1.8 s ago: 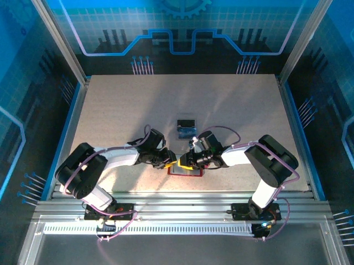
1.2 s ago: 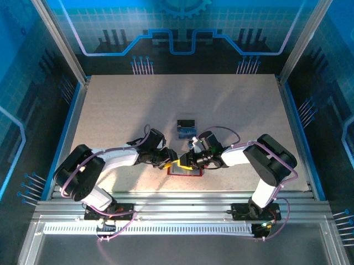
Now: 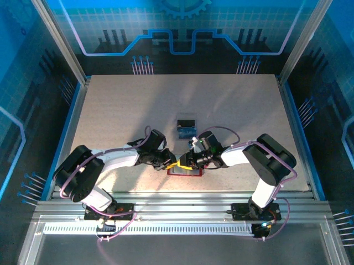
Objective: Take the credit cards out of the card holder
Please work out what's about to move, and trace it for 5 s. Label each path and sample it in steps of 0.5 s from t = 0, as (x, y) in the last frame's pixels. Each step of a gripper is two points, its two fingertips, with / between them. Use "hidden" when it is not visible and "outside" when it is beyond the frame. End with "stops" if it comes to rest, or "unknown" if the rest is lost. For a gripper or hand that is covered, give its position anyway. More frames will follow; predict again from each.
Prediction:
robot's left gripper: (174, 165)/(176, 163) (175, 164)/(175, 164) (175, 164)/(175, 164) (175, 163)/(178, 161) (179, 161)/(184, 157) (181, 160)/(187, 156) (186, 162)/(193, 158) (189, 165)/(196, 161) (187, 160)/(194, 157) (171, 161)/(178, 156) (170, 162)/(173, 160)
robot's right gripper: (179, 165)/(181, 166) (179, 164)/(182, 166) (195, 158)/(200, 160) (201, 162)/(206, 163) (197, 161)/(201, 162) (195, 160)/(198, 161) (203, 150)/(206, 151) (205, 153)/(208, 154) (203, 155)/(206, 156) (187, 158)/(190, 159) (178, 162)/(181, 163)

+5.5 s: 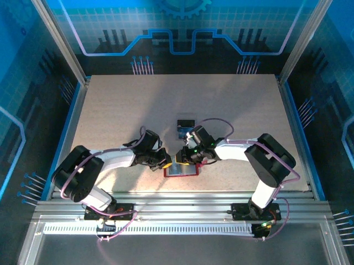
robot's right gripper: (176, 161)/(180, 162) (177, 162)/(180, 163) (178, 163)/(182, 163) (178, 161)/(182, 162) (181, 164)/(184, 165) (180, 164)/(184, 165) (180, 165)/(184, 166) (181, 164)/(183, 166) (182, 164)/(182, 165) stops

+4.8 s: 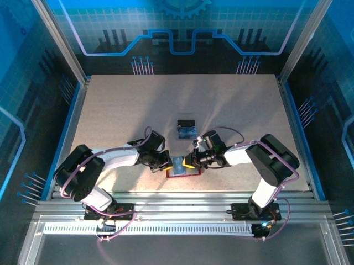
blue credit card: (179, 165) (180, 165) (180, 165) (180, 165) (180, 165) (183, 165) (191, 163) (195, 156) (192, 151) (189, 146) (187, 131)
robot's left gripper: (171, 167)/(171, 167) (171, 167)/(171, 167) (173, 164)/(174, 164) (173, 166)/(173, 166) (173, 167)/(173, 166) (173, 167)/(173, 166) (172, 167)/(173, 166) (172, 161)/(176, 159) (165, 158)/(169, 157) (158, 162)/(162, 160) (155, 163)/(160, 160)
robot's right gripper: (184, 164)/(184, 164) (184, 164)/(185, 164) (184, 164)/(185, 164) (184, 163)/(185, 164) (185, 164)/(185, 164) (188, 163)/(189, 163) (195, 161)/(195, 161) (199, 154)/(199, 154) (199, 163)/(199, 163) (191, 144)/(191, 144) (186, 126)/(186, 126)

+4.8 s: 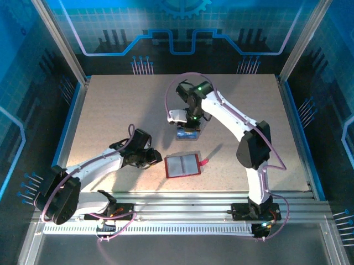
robot's left gripper: (155, 163)/(160, 161) (155, 163)/(159, 161) (154, 163)/(159, 161) (154, 163)/(159, 161) (155, 164)/(159, 162) (158, 162)/(161, 161) (162, 161)/(165, 160) (164, 162)/(167, 160) (166, 161)/(170, 159) (167, 157)/(170, 155) (168, 162)/(168, 162)
robot's right gripper: (187, 131)/(187, 131) (187, 123)/(187, 123) (189, 126)/(189, 126) (189, 129)/(189, 127) (189, 127)/(189, 124) (188, 134)/(190, 130) (187, 140)/(190, 139) (191, 147)/(194, 147) (191, 155)/(194, 155) (183, 159)/(187, 160) (179, 162)/(182, 163)

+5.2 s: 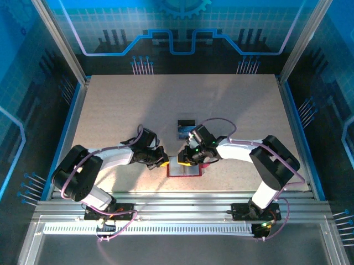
robot's right gripper: (178, 162)/(181, 163) (178, 163)/(181, 164) (178, 165)/(182, 167) (179, 166)/(183, 167) (179, 166)/(183, 168) (180, 166)/(184, 168) (183, 166)/(187, 167) (182, 164)/(186, 165) (180, 167)/(184, 168) (183, 165)/(187, 166) (184, 165)/(188, 167)

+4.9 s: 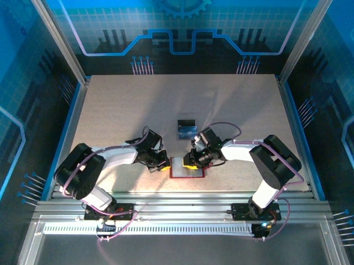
robot's left gripper: (169, 167)/(169, 167) (170, 162)/(174, 159) (174, 166)/(177, 164) (177, 166)/(180, 164) (183, 162)/(188, 159) (192, 164)/(199, 160) (192, 165)/(200, 161) (191, 162)/(198, 157) (178, 158)/(186, 154) (172, 161)/(179, 156) (171, 164)/(174, 162)
robot's right gripper: (184, 165)/(188, 166) (184, 165)/(188, 166) (184, 165)/(188, 166) (186, 162)/(190, 164) (206, 155)/(212, 156) (213, 162)/(219, 163) (211, 164)/(215, 165) (210, 163)/(210, 163) (206, 165)/(206, 165) (205, 164)/(206, 164) (201, 157)/(205, 158)

